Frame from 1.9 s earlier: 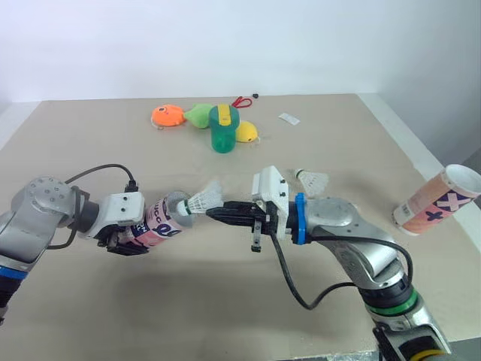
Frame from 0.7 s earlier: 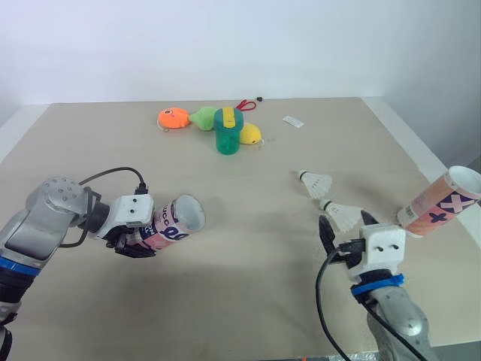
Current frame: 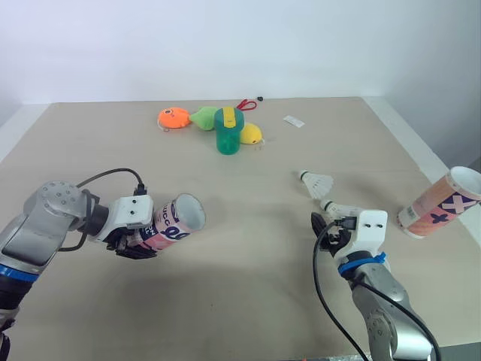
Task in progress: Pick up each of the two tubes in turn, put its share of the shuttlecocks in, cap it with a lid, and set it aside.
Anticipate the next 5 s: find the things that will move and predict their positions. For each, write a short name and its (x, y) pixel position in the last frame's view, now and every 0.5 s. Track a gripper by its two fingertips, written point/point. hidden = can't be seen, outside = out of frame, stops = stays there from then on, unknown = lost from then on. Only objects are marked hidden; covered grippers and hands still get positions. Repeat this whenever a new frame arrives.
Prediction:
white shuttlecock: (342, 214) (337, 212) (272, 203) (219, 203) (194, 214) (183, 216) (183, 216) (183, 216) (183, 216) (183, 216) hidden
white shuttlecock: (316, 183) (316, 183) (316, 183) (317, 183) (319, 183) hidden hidden (314, 178) (279, 164) (212, 205) (186, 212)
right gripper: (313, 212)/(343, 214) (325, 212)/(332, 211) (266, 212)/(272, 209) (218, 219)/(224, 211) (222, 207)/(239, 192) (273, 163)/(305, 147) (291, 175)/(309, 167) (302, 180)/(309, 177) (274, 171)/(280, 169) (216, 218)/(221, 208) (197, 221)/(200, 197)

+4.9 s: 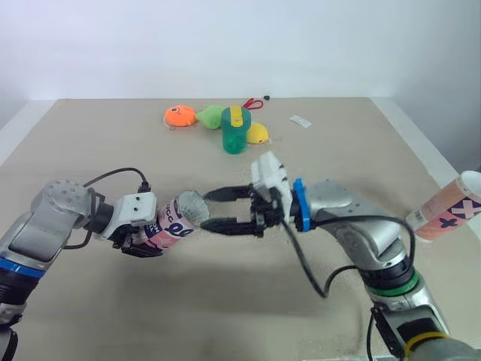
pink tube with dark blue lettering: (171, 221) (171, 222) (170, 224) (187, 209) (207, 196) (232, 200) (227, 213) (228, 212) stops
white shuttlecock: (186, 211) (186, 213) hidden hidden (211, 185) (233, 186) (228, 201) (229, 200) (229, 199) (230, 198) hidden
round white plastic lid: hidden hidden (377, 266) (379, 270) (381, 273) (380, 270) (368, 260) (325, 229) (282, 198) (245, 175) (236, 181)
left gripper: (163, 253)/(154, 226) (163, 253)/(154, 226) (164, 254)/(155, 228) (185, 243)/(175, 217) (212, 233)/(200, 208) (250, 231)/(233, 209) (244, 240)/(229, 219) (245, 238)/(229, 217) stops
right gripper: (200, 225)/(203, 196) (184, 205)/(186, 201) (173, 217)/(174, 213) (219, 198)/(221, 194) (275, 196)/(276, 185) (354, 251)/(356, 217) (362, 257)/(366, 227) (319, 221)/(322, 199) (276, 185)/(279, 172) (240, 157)/(242, 151) (229, 166)/(230, 160)

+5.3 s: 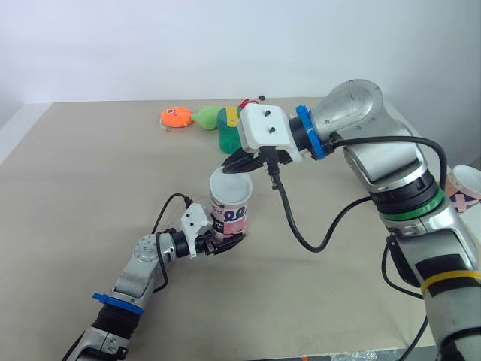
round white plastic lid: (231, 185) (230, 186) (229, 187) (228, 188) (229, 187) (229, 187) (230, 188) (230, 189) (227, 192) (223, 194) (227, 192)
left gripper: (246, 235)/(230, 214) (246, 235)/(230, 214) (246, 235)/(230, 214) (246, 235)/(230, 214) (246, 235)/(230, 214) (246, 235)/(230, 214) (246, 235)/(230, 214) (246, 236)/(230, 215) (239, 240)/(224, 216) (232, 245)/(218, 218) (224, 244)/(210, 215)
right gripper: (222, 171)/(222, 165) (223, 173)/(223, 168) (222, 176)/(222, 171) (222, 179)/(221, 173) (222, 180)/(220, 172) (221, 179)/(216, 164) (214, 171)/(208, 147) (223, 187)/(220, 179) (235, 195)/(235, 179) (247, 199)/(250, 168) (252, 203)/(259, 167)

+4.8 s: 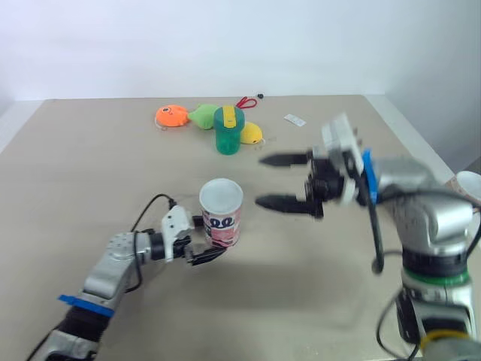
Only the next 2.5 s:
pink tube with dark blue lettering: (221, 214) (234, 207) (247, 199) (267, 193) (315, 189) (363, 185)
round white plastic lid: (221, 196) (236, 188) (252, 180) (274, 173) (327, 167) (380, 162)
left gripper: (227, 248)/(213, 219) (219, 238)/(206, 209) (211, 228)/(198, 198) (208, 219)/(194, 189) (223, 214)/(208, 185) (239, 208)/(222, 180)
right gripper: (255, 201)/(259, 161) (249, 207)/(259, 175) (243, 214)/(259, 190) (247, 218)/(269, 203) (290, 215)/(316, 209) (333, 212)/(364, 216)

